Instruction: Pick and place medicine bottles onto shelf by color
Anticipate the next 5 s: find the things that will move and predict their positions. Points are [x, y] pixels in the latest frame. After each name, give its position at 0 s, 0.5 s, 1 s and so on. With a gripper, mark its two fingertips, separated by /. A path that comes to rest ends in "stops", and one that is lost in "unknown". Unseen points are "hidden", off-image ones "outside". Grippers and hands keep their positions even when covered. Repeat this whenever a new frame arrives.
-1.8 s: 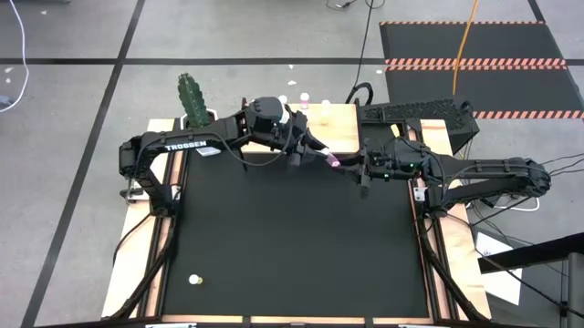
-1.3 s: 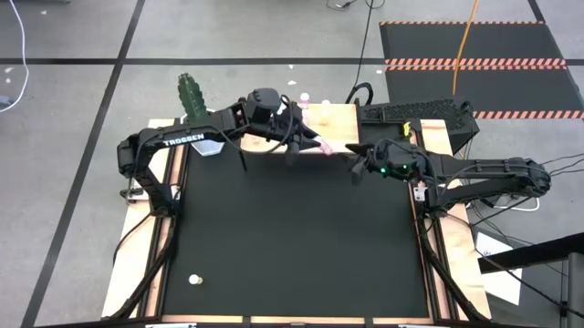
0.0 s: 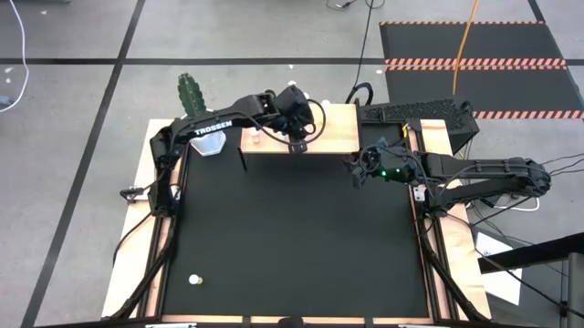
left gripper: [302, 134]/[310, 128] [302, 134]/[310, 128] [298, 135]/[305, 124] [294, 135]/[299, 119] [277, 151]/[282, 132] [239, 214]/[247, 195] [208, 278]/[217, 255] [193, 289]/[200, 269] [192, 286]/[198, 272] stops
right gripper: [342, 163]/[349, 152] [342, 164]/[349, 153] [341, 165]/[348, 155] [341, 167]/[347, 157] [338, 172]/[344, 162] [332, 194]/[335, 184] [329, 220]/[330, 210] [327, 224]/[328, 214] [327, 222]/[328, 211] stops

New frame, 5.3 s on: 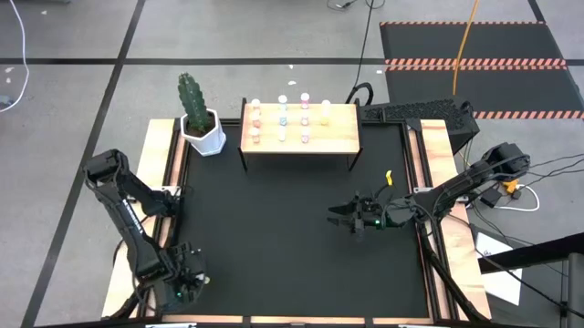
yellow medicine bottle: [203, 278] [242, 256] [282, 234] [291, 223] [293, 217] [299, 209] [311, 196] [318, 188] [313, 184] [310, 182] [320, 178]
left gripper: [199, 282]/[203, 273] [237, 258]/[242, 250] [276, 234]/[281, 227] [285, 224]/[291, 217] [288, 218]/[294, 210] [295, 211]/[301, 201] [311, 200]/[316, 183] [320, 194]/[326, 173] [315, 190]/[318, 179] [310, 187]/[315, 177] [319, 182]/[325, 172]
right gripper: [327, 219]/[328, 209] [313, 223]/[313, 209] [299, 228]/[298, 210] [296, 228]/[294, 213] [294, 226]/[295, 215] [297, 219]/[300, 209] [304, 207]/[309, 194] [309, 199]/[315, 184] [306, 194]/[312, 184] [304, 192]/[309, 183] [314, 188]/[320, 179]

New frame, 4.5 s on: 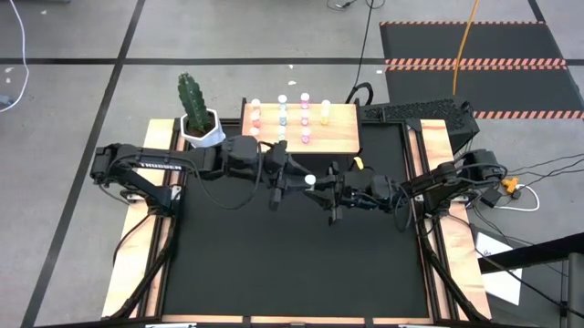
yellow medicine bottle: [310, 182] [320, 178] [331, 175] [335, 173] [335, 172] [334, 166] hidden hidden hidden hidden hidden
left gripper: [310, 187]/[315, 177] [319, 182]/[325, 172] [328, 178]/[336, 168] [332, 175]/[340, 165] [332, 173]/[339, 165] [332, 167]/[337, 158] [327, 147]/[333, 140] [323, 134]/[330, 128] [322, 133]/[329, 127] [322, 135]/[329, 128] [313, 127]/[318, 116]
right gripper: [304, 192]/[309, 183] [314, 188]/[320, 179] [324, 184]/[331, 176] [328, 182]/[335, 173] [328, 181]/[336, 172] [328, 177]/[338, 166] [327, 182]/[336, 169] [327, 188]/[334, 174] [327, 190]/[333, 176] [327, 190]/[333, 176] [330, 186]/[336, 171]

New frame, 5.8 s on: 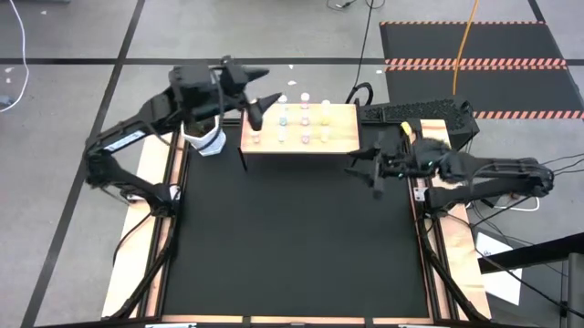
left gripper: [282, 94]/[270, 71] [257, 132]/[253, 120] [237, 159]/[237, 155] [227, 170]/[227, 167] [227, 176]/[227, 173] [230, 185]/[230, 182] [233, 190]/[233, 187] stops
right gripper: [344, 169]/[348, 153] [366, 170]/[366, 162] [380, 178]/[380, 175] [379, 185]/[379, 182] [371, 189]/[371, 186] [367, 197]/[367, 194] stops

